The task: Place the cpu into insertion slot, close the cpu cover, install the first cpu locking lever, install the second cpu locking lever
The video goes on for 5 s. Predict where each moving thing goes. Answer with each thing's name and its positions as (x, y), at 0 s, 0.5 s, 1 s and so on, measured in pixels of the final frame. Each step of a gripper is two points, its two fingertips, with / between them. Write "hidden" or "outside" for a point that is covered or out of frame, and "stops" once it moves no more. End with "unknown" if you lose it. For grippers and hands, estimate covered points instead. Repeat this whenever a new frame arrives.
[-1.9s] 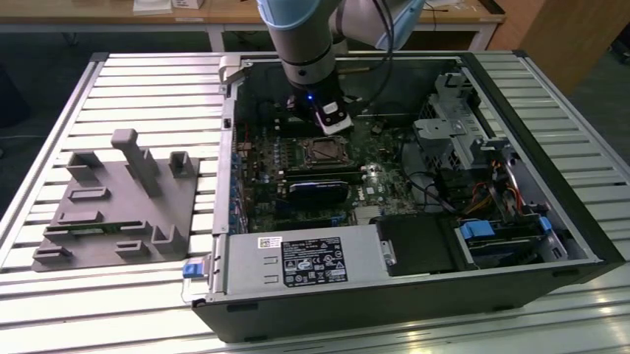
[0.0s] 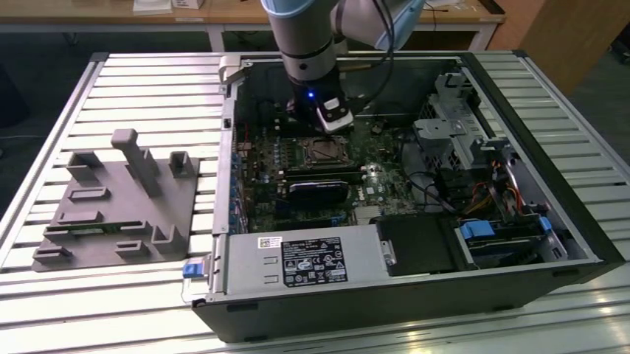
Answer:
gripper: (329, 140)/(329, 140) (329, 144)/(329, 144) (330, 147)/(329, 147) (329, 149)/(329, 149) (329, 152)/(329, 152) (329, 153)/(329, 153) (329, 153)/(329, 153) stops

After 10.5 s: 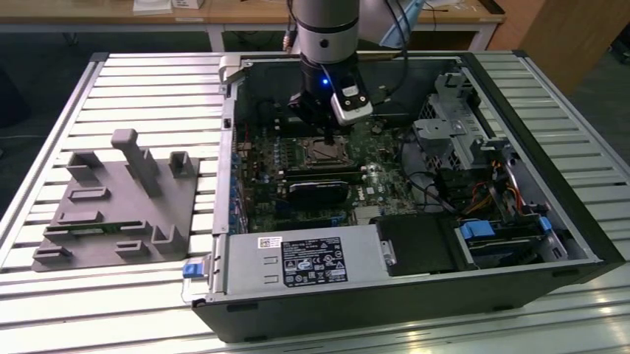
gripper: (331, 146)/(331, 146) (332, 149)/(331, 148) (332, 150)/(332, 150) (332, 153)/(332, 153) (332, 156)/(332, 156) (331, 158)/(330, 158) (329, 159)/(328, 159) (326, 161)/(326, 161) stops

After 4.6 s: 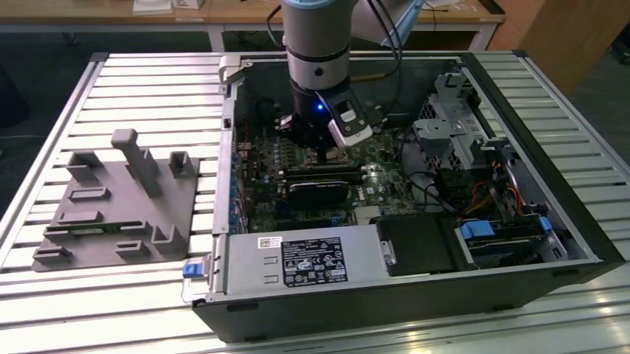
gripper: (324, 164)/(324, 164) (324, 163)/(323, 163) (323, 163)/(323, 163) (323, 165)/(323, 165) (321, 167)/(321, 167) (319, 168)/(318, 168) (318, 169)/(317, 169) (317, 169)/(317, 169) (316, 169)/(315, 169) stops

